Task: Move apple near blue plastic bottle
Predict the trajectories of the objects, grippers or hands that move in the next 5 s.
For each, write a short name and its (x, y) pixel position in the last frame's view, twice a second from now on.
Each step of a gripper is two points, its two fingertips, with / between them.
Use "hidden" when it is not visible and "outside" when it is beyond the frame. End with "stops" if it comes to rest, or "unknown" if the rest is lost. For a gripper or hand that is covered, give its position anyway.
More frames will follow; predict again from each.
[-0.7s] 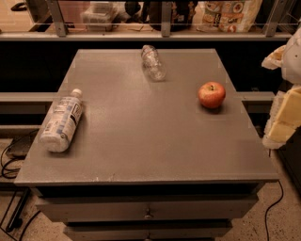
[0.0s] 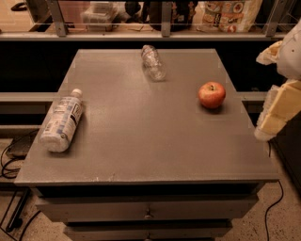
red apple: (212, 95) (212, 95) (212, 95) (212, 95) (212, 95) (212, 95) (208, 91) (204, 86) (194, 78) (182, 73) (158, 84)
robot gripper: (260, 135)/(258, 60) (245, 122)/(249, 53) (230, 109)/(240, 47) (223, 109)/(239, 52) (212, 105)/(235, 59) (203, 111)/(222, 75) (198, 107)/(211, 79) (194, 99)/(202, 78) (185, 92)/(190, 72) (174, 90)/(179, 67) (151, 101)/(153, 77)

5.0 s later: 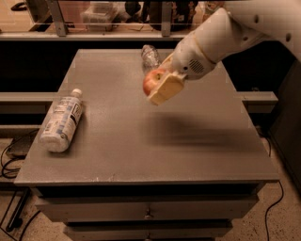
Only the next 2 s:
red apple: (158, 84) (126, 103) (104, 120) (92, 131) (87, 136)
robot gripper: (151, 101)/(153, 77) (122, 121)/(121, 95) (102, 138)/(100, 111) (89, 151)/(89, 122) (85, 158)/(87, 122)

